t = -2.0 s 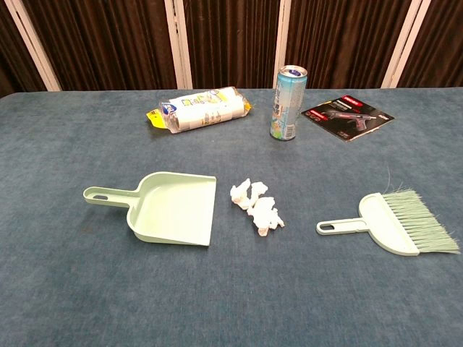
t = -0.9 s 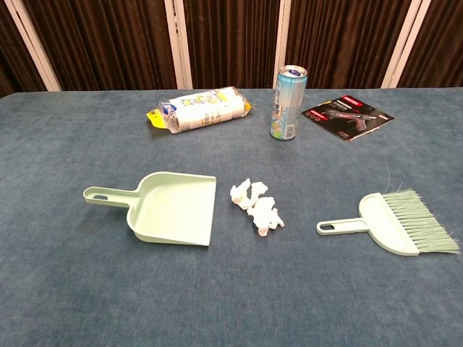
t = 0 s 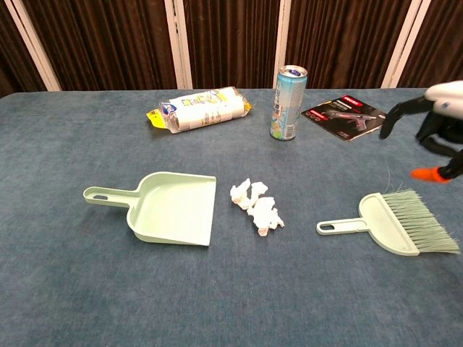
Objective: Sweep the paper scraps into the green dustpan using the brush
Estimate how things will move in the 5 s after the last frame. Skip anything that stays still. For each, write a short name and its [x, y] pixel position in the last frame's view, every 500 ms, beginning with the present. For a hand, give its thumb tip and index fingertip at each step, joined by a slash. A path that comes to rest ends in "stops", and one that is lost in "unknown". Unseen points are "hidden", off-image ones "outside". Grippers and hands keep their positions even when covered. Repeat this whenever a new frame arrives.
green hand brush: [396, 224] [396, 224] [396, 224] [398, 226] [378, 206] [372, 172] [377, 148] [379, 152] [389, 153] [389, 156] [372, 168]
left robot hand: outside outside outside outside outside outside [0, 137]/[14, 91] [59, 185]/[80, 154] [93, 213]/[109, 186] [116, 210]/[124, 191] [122, 207]/[130, 190]
right robot hand: [412, 173]/[382, 137] [368, 222]/[349, 194] [367, 240]/[351, 214] [359, 236]/[352, 220] [350, 200]/[344, 182] [357, 155]/[351, 138] [370, 126]/[364, 108] [376, 129]/[370, 116] [387, 129]/[380, 118] [388, 132]/[381, 121] [372, 144]/[365, 131]

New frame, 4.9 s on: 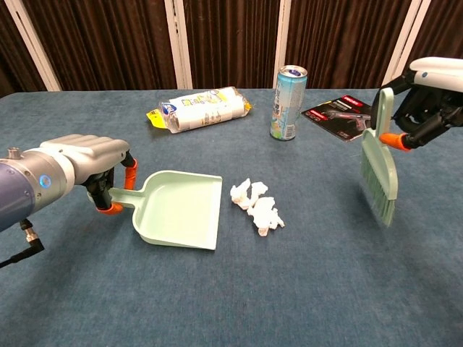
green hand brush: [381, 162] [335, 184] [275, 181] [253, 180] [303, 171] [275, 188] [241, 187] [239, 154] [278, 136] [389, 114] hidden
green dustpan: [171, 208] [180, 207] [194, 209] [210, 210] [212, 213] [219, 215] stops
crumpled white paper scraps: [258, 207] [258, 207] [254, 209] [237, 220] [237, 220] [241, 219] [216, 220] [210, 222] [213, 224] stops
left robot hand: [121, 207]/[128, 190] [130, 206]/[136, 189] [143, 210]/[149, 193] [159, 213]/[166, 194] [161, 217]/[168, 198] [167, 222]/[174, 203] [169, 223]/[175, 204] [166, 230]/[174, 200] [150, 203]/[164, 151] [72, 131]/[88, 80] [0, 105]/[7, 56]
right robot hand: [381, 138]/[373, 126] [333, 158]/[327, 147] [273, 149]/[270, 140] [251, 143]/[248, 135] [297, 139]/[294, 131] [264, 156]/[262, 147] [233, 149]/[232, 142] [235, 118]/[235, 111] [274, 102]/[273, 93] [388, 87]/[387, 69] outside

